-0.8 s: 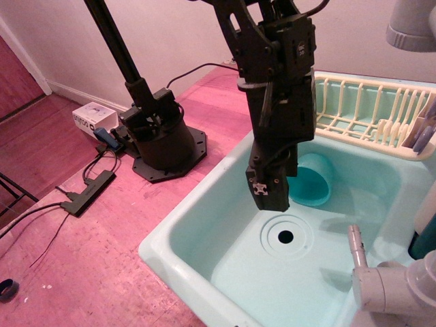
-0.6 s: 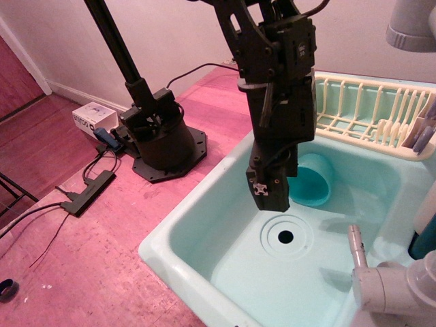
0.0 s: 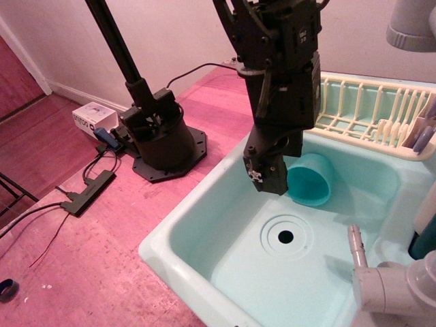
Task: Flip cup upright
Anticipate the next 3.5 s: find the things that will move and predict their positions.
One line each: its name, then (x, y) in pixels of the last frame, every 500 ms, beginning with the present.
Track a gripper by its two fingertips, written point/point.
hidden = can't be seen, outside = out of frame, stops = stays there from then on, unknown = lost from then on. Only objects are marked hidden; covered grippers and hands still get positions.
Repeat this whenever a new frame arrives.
teal plastic cup: (309, 180) (311, 181) (322, 184) (332, 188) (334, 197) (302, 218) (283, 209) (281, 210)
black robot gripper: (272, 192)/(293, 155) (274, 190)/(295, 155) (292, 191)/(309, 160) (311, 191)/(324, 166) (323, 193)/(330, 175) (300, 204)/(305, 192) (277, 190)/(285, 180) (277, 200)/(285, 186)

